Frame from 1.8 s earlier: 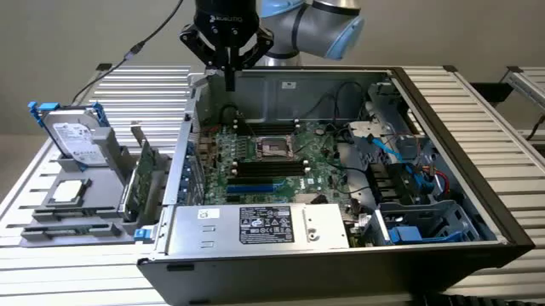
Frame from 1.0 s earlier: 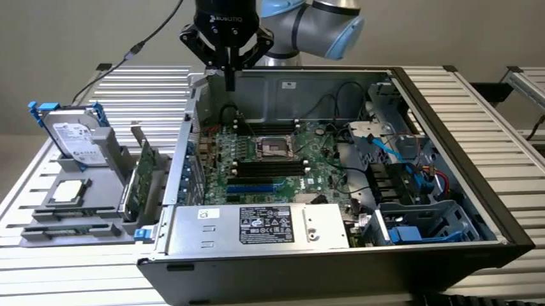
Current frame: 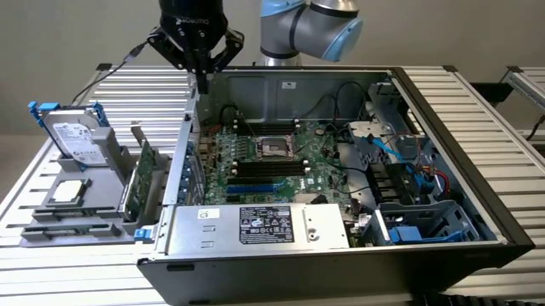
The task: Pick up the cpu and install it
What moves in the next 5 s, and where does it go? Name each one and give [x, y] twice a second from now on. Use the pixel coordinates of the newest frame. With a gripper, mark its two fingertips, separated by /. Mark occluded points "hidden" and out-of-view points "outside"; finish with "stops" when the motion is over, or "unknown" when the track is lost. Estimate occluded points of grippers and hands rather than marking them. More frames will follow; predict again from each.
gripper: [204, 92]/[204, 92] [190, 94]/[189, 94] [178, 96]/[177, 96] [165, 98]/[164, 98] [155, 100]/[155, 100] [149, 100]/[149, 100] [140, 102]/[139, 102] [125, 105]/[125, 105] [112, 107]/[112, 107] [101, 109]/[101, 109] [93, 113]/[93, 113]

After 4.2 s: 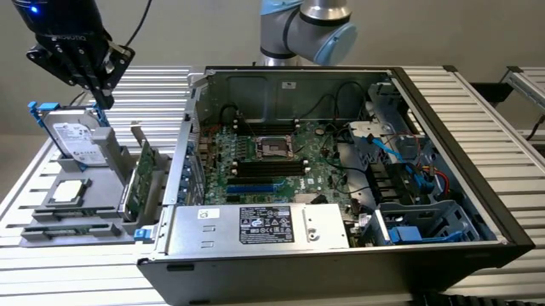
gripper: [108, 108]/[107, 108] [98, 111]/[97, 111] [90, 114]/[89, 114] [82, 117]/[81, 117] [73, 120]/[72, 120] [64, 123]/[64, 122] [56, 125]/[56, 125] [49, 127]/[49, 127] stops

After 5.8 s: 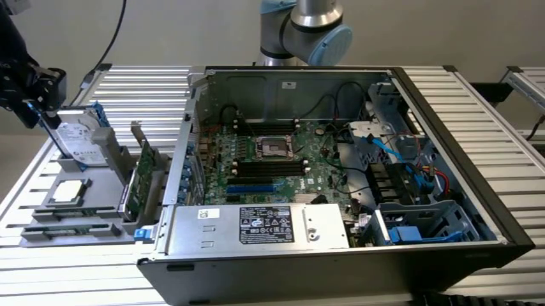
gripper: [55, 128]/[34, 127] [57, 128]/[27, 127] [54, 134]/[24, 133] [52, 142]/[21, 141] [51, 150]/[20, 149] [51, 156]/[20, 155] [49, 160]/[18, 160] [49, 163]/[19, 163] [53, 164]/[24, 165] [57, 166]/[28, 167] [60, 169]/[31, 170]

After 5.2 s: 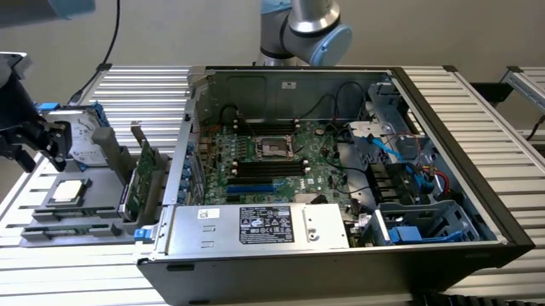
gripper: [61, 170]/[33, 171] [64, 173]/[35, 174] [66, 176]/[38, 177] [70, 178]/[38, 179] [72, 181]/[40, 182] [74, 183]/[43, 185] [78, 186]/[48, 188] [81, 189]/[51, 190] stops

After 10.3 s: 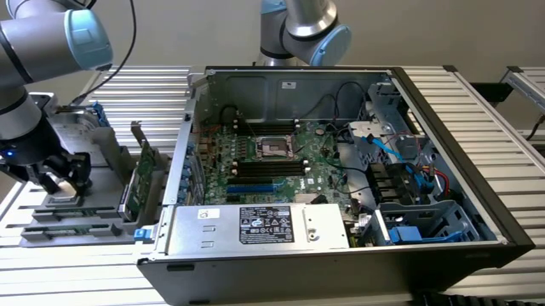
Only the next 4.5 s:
silver square cpu: [66, 190] [63, 186] [58, 181] [53, 174] [45, 166] [37, 158] [29, 149] [21, 139] [14, 129] [7, 119]
gripper: [80, 192]/[55, 192] [78, 189]/[52, 190] [74, 184]/[47, 184] [68, 177]/[41, 177] [61, 169]/[33, 169] [55, 160]/[25, 161] [47, 151]/[17, 151] [39, 141]/[8, 141] [31, 131]/outside [26, 121]/outside

